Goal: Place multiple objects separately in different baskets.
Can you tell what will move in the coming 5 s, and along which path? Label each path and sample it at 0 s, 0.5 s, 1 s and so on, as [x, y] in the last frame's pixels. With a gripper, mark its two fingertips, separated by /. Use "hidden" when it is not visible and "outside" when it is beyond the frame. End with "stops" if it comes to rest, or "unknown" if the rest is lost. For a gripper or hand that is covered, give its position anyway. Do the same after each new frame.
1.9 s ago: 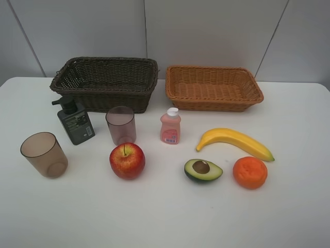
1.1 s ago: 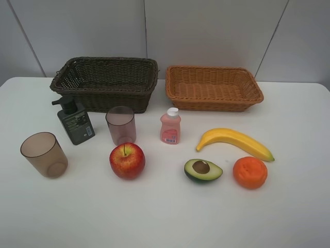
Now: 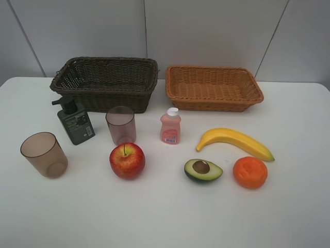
orange: [250, 173] [250, 173] [250, 173] [250, 173] [250, 173] [250, 173] [250, 173] [251, 174] [251, 166] [255, 143] [246, 92]
black robot gripper: outside [300, 135]/[305, 133] [273, 153]/[282, 145] [253, 167]/[262, 152] [249, 179]/[257, 158] [245, 192]/[251, 164] [245, 190]/[251, 166] [245, 190]/[251, 167] [245, 183]/[252, 161] [248, 161]/[255, 139] [240, 110]/[246, 91]

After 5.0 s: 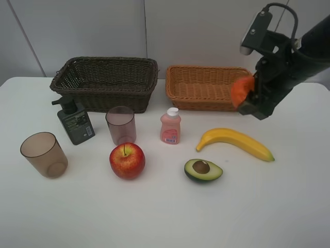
orange: [246, 92] [238, 50] [230, 63] [228, 69] [194, 82] [190, 83] stops
black robot gripper: [240, 110]/[246, 91] [229, 65]/[236, 52] [223, 79]/[225, 66] [221, 84]/[223, 72] [218, 84]/[221, 72] [218, 84]/[221, 72] [218, 84]/[221, 72] [225, 74]/[229, 61] [241, 110]/[245, 94] [240, 133]/[247, 118] [240, 150]/[248, 136]

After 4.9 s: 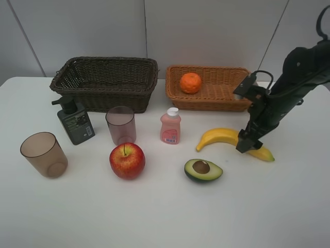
yellow banana: [235, 141] [235, 141] [236, 141] [236, 137] [239, 127] [241, 116] [239, 97] [230, 68] [220, 70] [216, 72] [215, 80]
black robot gripper: [239, 150]/[248, 135] [241, 150]/[248, 137] [242, 150]/[248, 139] [244, 147]/[249, 136] [247, 137]/[252, 125] [249, 127]/[255, 115] [247, 107]/[253, 96] [238, 79]/[244, 68] [228, 80]/[233, 70] [224, 82]/[229, 72] [219, 84]/[228, 73]

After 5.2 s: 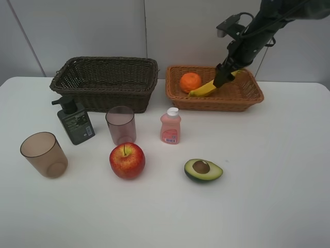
black robot gripper: [216, 86]/[227, 74] [216, 86]/[227, 74] [216, 86]/[227, 74] [218, 77]/[230, 65] [217, 76]/[229, 64] [214, 92]/[227, 78] [213, 131]/[227, 113] [204, 160]/[215, 142] [197, 180]/[208, 159] [192, 183]/[204, 162] [188, 187]/[201, 164]

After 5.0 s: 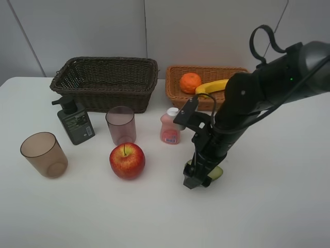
avocado half: [203, 171] [203, 171] [203, 172] [206, 173] [208, 174] [214, 156] [226, 110] [230, 91] [233, 79] [234, 73] [232, 81]
black robot gripper: [188, 187]/[201, 164] [188, 191]/[202, 165] [195, 187]/[203, 167] [198, 188]/[206, 168] [201, 188]/[208, 168] [207, 170]/[213, 151] [217, 123]/[225, 107] [221, 104]/[229, 89] [223, 91]/[230, 78] [225, 84]/[232, 72] [222, 84]/[231, 73]

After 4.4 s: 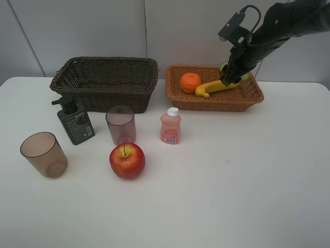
avocado half: [234, 72] [232, 80] [230, 88] [228, 92] stops
black robot gripper: [225, 84]/[232, 72] [223, 84]/[231, 73] [220, 85]/[231, 74] [220, 82]/[232, 72] [222, 77]/[233, 68] [218, 77]/[230, 68] [200, 91]/[213, 79] [186, 109]/[199, 96] [174, 127]/[186, 114] [167, 138]/[179, 126] [163, 138]/[176, 129]

